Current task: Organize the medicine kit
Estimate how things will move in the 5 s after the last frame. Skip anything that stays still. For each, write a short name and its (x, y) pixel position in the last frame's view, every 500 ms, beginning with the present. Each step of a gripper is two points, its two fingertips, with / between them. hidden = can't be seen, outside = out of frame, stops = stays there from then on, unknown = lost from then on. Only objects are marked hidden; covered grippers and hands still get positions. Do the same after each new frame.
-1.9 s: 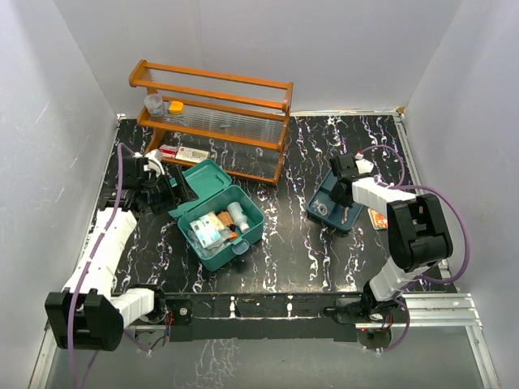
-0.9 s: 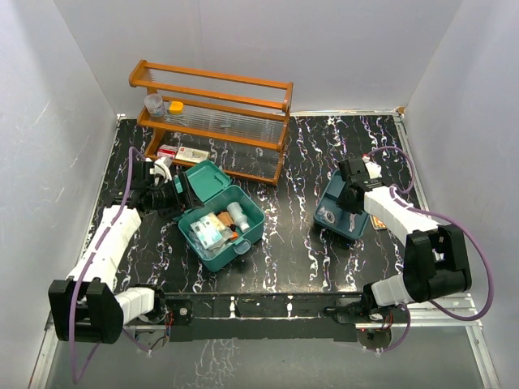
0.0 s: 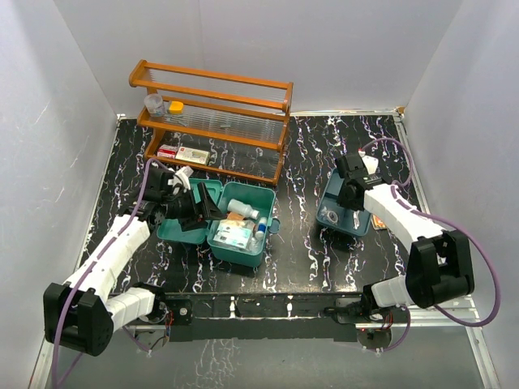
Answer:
blue divided insert tray: (345, 203) (334, 188) (306, 190) (264, 209) (246, 214) stops
robot's left gripper: (209, 224)/(224, 217) (208, 220)/(226, 212) (192, 206)/(213, 201) (160, 199)/(185, 190) (157, 204)/(184, 193) (156, 204)/(183, 194) (155, 204)/(183, 194) (155, 204)/(183, 194) (155, 205)/(183, 195) (157, 206)/(185, 196) (158, 208)/(187, 197)
robot's right gripper: (346, 205)/(349, 206) (335, 192)/(338, 193) (308, 194)/(311, 195) (265, 211)/(268, 211) (247, 213)/(250, 213) (244, 214)/(247, 215) (244, 215)/(247, 216) (243, 219)/(246, 219) (245, 220)/(248, 220) (241, 216)/(249, 217) (246, 203)/(264, 205)

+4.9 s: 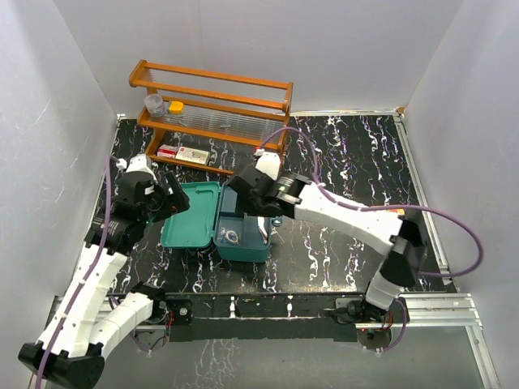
teal medicine box with hinged lid: (221, 220) (221, 220) (221, 220) (221, 218) (220, 215) (222, 213) (226, 212) (229, 210) (237, 211) (244, 214) (247, 218)
robot's left gripper: (158, 207)/(187, 197) (151, 208)/(178, 195) (158, 217)/(178, 199) (176, 223)/(187, 203) (172, 209)/(184, 190) (172, 202)/(184, 184) (179, 189)/(191, 174) (191, 191)/(202, 178) (200, 189)/(209, 177) (222, 194)/(231, 185) (214, 191)/(231, 182)
robot's right gripper: (242, 207)/(260, 209) (269, 196)/(286, 199) (271, 196)/(286, 200) (270, 196)/(285, 200) (270, 195)/(285, 198) (282, 196)/(296, 201) (280, 197)/(294, 204) (281, 198)/(295, 204) (296, 186)/(310, 195) (299, 191)/(313, 200) (298, 199)/(315, 210)

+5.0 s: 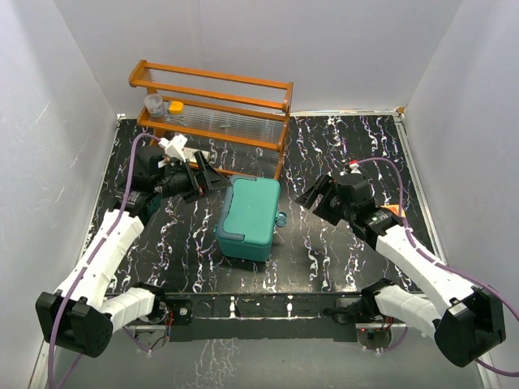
robot's left gripper: (214, 191)/(231, 183) (213, 210)/(233, 202) (214, 213)/(234, 206) stops
robot's right gripper: (297, 199)/(314, 210) (281, 200)/(298, 210) (274, 205)/(291, 214) (271, 207)/(286, 218) (267, 208)/(278, 219) (269, 209)/(282, 218) (271, 209)/(284, 217) (271, 211)/(284, 219) (273, 212)/(288, 220) (272, 212)/(283, 216) (267, 211)/(281, 216)

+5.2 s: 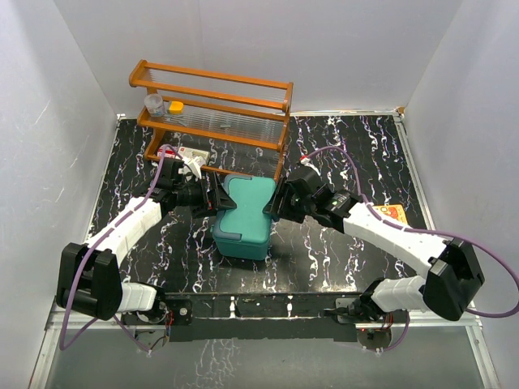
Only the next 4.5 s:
robot's left gripper: (217, 213)/(235, 206) (217, 213)/(235, 206) (214, 210)/(232, 203) (218, 207)/(230, 203) (220, 207)/(231, 203) (221, 206)/(230, 202) (209, 204)/(229, 197) (175, 187)/(203, 181) (126, 190)/(160, 184) (102, 193)/(139, 188)
robot's right gripper: (265, 210)/(279, 215) (263, 208)/(280, 214) (294, 216)/(303, 220) (284, 221)/(287, 221) (275, 216)/(277, 216) (273, 217)/(275, 217) (287, 213)/(289, 214) (323, 193)/(338, 199) (362, 171)/(391, 182) (390, 165)/(422, 182)

